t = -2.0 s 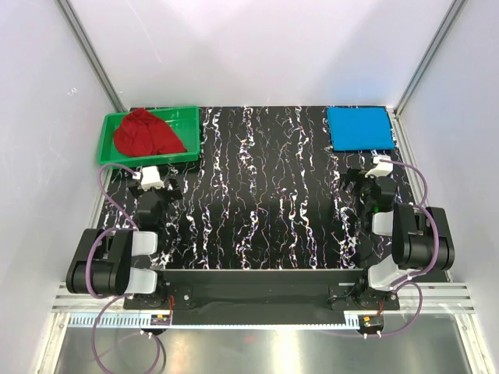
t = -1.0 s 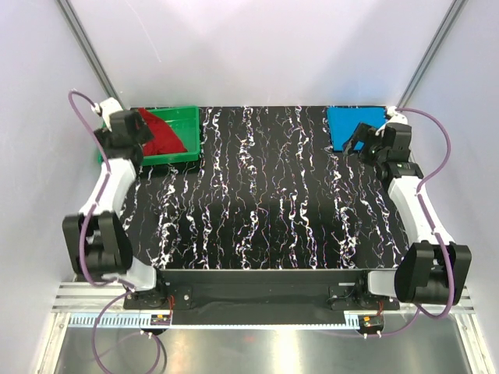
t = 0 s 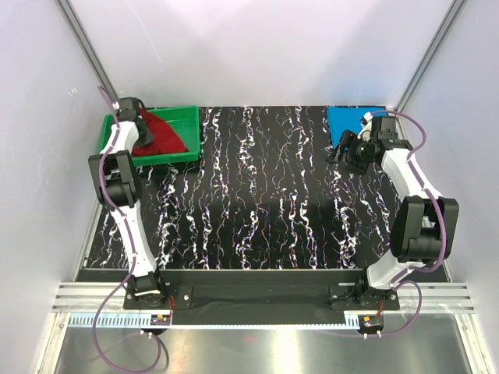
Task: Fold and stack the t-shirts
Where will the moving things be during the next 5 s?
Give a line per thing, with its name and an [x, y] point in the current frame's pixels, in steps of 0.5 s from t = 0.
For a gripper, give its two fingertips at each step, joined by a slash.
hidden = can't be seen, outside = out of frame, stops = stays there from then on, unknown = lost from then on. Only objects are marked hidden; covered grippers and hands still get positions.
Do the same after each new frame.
red t-shirt: [149, 136] [160, 125] [229, 134] [248, 195] [252, 209] [252, 209] [251, 209] [249, 198] [241, 203] [235, 214] [235, 214]
left gripper: [139, 139]/[146, 138] [168, 81]/[171, 84] [191, 96]/[193, 100] [218, 184]/[221, 176] [245, 205]/[255, 178] [249, 207]/[258, 180] [238, 208]/[243, 198] [209, 171]/[212, 166] [169, 199]/[171, 194] [172, 237]/[174, 213] [180, 228]/[182, 200]
right gripper: [326, 161]/[339, 144] [317, 161]/[331, 143] [317, 168]/[333, 153] [303, 199]/[312, 181] [293, 180]/[300, 159] [290, 182]/[292, 168] [287, 178]/[290, 171] [295, 134]/[300, 129] [289, 161]/[297, 149] [282, 172]/[286, 158] [294, 175]/[291, 165]

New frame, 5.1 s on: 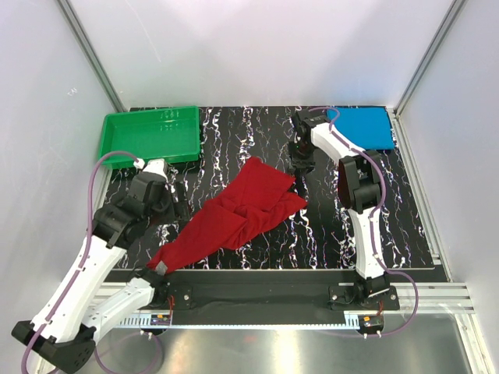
red t-shirt: [235, 214] [235, 214] [241, 214] [273, 210] [301, 208] [304, 209] [304, 209] [304, 209] [293, 190] [277, 165] [262, 140]
left gripper: [182, 226]/[185, 196] [182, 227]/[184, 197] [184, 225]/[186, 198] [191, 214]/[199, 201] [209, 195]/[218, 191] [217, 178]/[228, 179] [218, 173]/[229, 175] [219, 175]/[229, 177] [204, 157]/[212, 157] [184, 132]/[189, 130] [164, 107]/[165, 102]
right gripper: [297, 176]/[292, 167] [296, 177]/[292, 169] [303, 181]/[301, 176] [349, 185]/[349, 181] [357, 179]/[358, 175] [349, 185]/[349, 181] [349, 185]/[349, 181] [349, 185]/[349, 181] [366, 153]/[367, 149] [390, 110]/[390, 106] [414, 67]/[413, 63]

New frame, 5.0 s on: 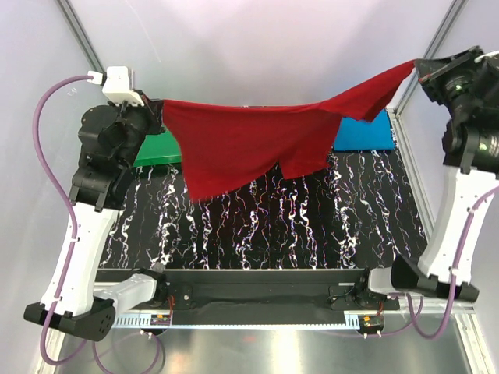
red t-shirt: [261, 139] [295, 157] [297, 204] [283, 212] [264, 196] [257, 155] [249, 154] [248, 201] [263, 208] [257, 189] [257, 192]
left gripper: [162, 105]/[164, 100] [120, 119]/[119, 114] [87, 145]/[84, 140] [151, 136]/[152, 131] [178, 152]/[181, 149] [138, 113]/[139, 108] [75, 115]/[73, 109] [43, 140]/[40, 133] [161, 143]/[163, 138] [169, 158]/[173, 155] [170, 161]/[174, 157]
right gripper: [416, 65]/[415, 60] [440, 51]/[441, 46] outside [403, 67]/[404, 62] [347, 99]/[346, 96] [382, 69]/[383, 64] [420, 56]/[422, 50] [423, 60]/[425, 54] [341, 89]/[340, 85] [326, 112]/[325, 109] [326, 125]/[325, 122]

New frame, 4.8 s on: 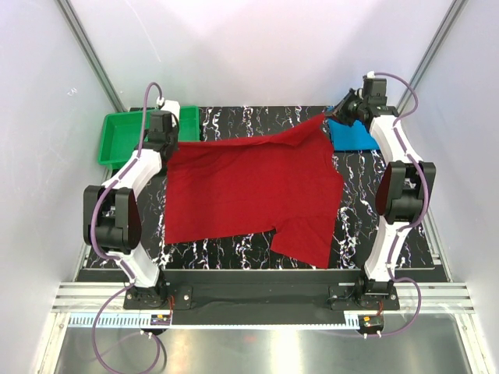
red t-shirt: [257, 191] [257, 195] [257, 197] [258, 209] [259, 225] [259, 227] [256, 217] [253, 203] [247, 173] [253, 160] [259, 213]
left gripper: [169, 157]/[173, 154] [172, 167]/[176, 164] [180, 186]/[184, 182] [177, 209]/[181, 204] [170, 232]/[175, 226] [154, 221]/[159, 216] [159, 177]/[163, 173] [154, 151]/[157, 147] [137, 116]/[138, 111] [106, 108]/[106, 103] [58, 124]/[55, 119]
right gripper: [326, 116]/[325, 113] [327, 141]/[326, 138] [317, 173]/[317, 170] [320, 201]/[321, 197] [327, 228]/[329, 223] [331, 209]/[332, 205] [331, 154]/[330, 151] [332, 118]/[331, 115] [350, 87]/[349, 82] [392, 78]/[392, 73] [427, 80]/[429, 74]

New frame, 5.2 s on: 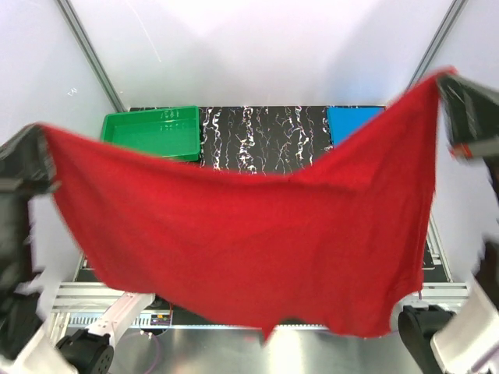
red t-shirt: [261, 231] [267, 241] [261, 235] [261, 237] [261, 243] [261, 249] stops
left gripper: [42, 129]/[38, 124] [164, 170]/[166, 165] [170, 175]/[174, 172] [165, 175]/[169, 172] [161, 191]/[165, 189] [163, 204]/[166, 201] [167, 209]/[171, 205] [168, 211]/[172, 207] [167, 212]/[172, 208] [166, 210]/[176, 203] [165, 207]/[181, 199]
right gripper: [439, 81]/[442, 75] [339, 113]/[338, 109] [322, 136]/[321, 133] [326, 141]/[326, 138] [331, 166]/[331, 163] [333, 196]/[334, 193] [334, 211]/[334, 208] [335, 215]/[336, 211] [338, 223]/[337, 219] [343, 214]/[335, 207] [346, 202]/[333, 193]

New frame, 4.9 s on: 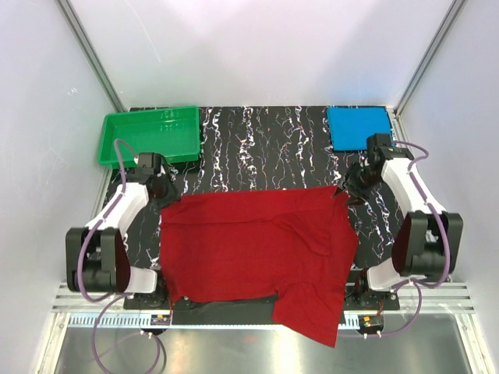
red t-shirt: [261, 250] [261, 250] [261, 246] [267, 227] stops
left gripper: [165, 207]/[180, 199] [167, 205]/[184, 199] [169, 194]/[179, 192] [166, 183]/[185, 179] [168, 203]/[184, 196] [167, 204]/[184, 197] [167, 206]/[184, 199] [166, 206]/[183, 198] [158, 205]/[177, 195] [162, 202]/[180, 195] [171, 210]/[181, 204]
right gripper: [347, 204]/[334, 195] [344, 197]/[332, 189] [341, 183]/[336, 180] [340, 162]/[332, 158] [328, 186]/[319, 181] [333, 206]/[321, 200] [336, 206]/[329, 201] [335, 208]/[332, 206] [336, 207]/[334, 205] stops

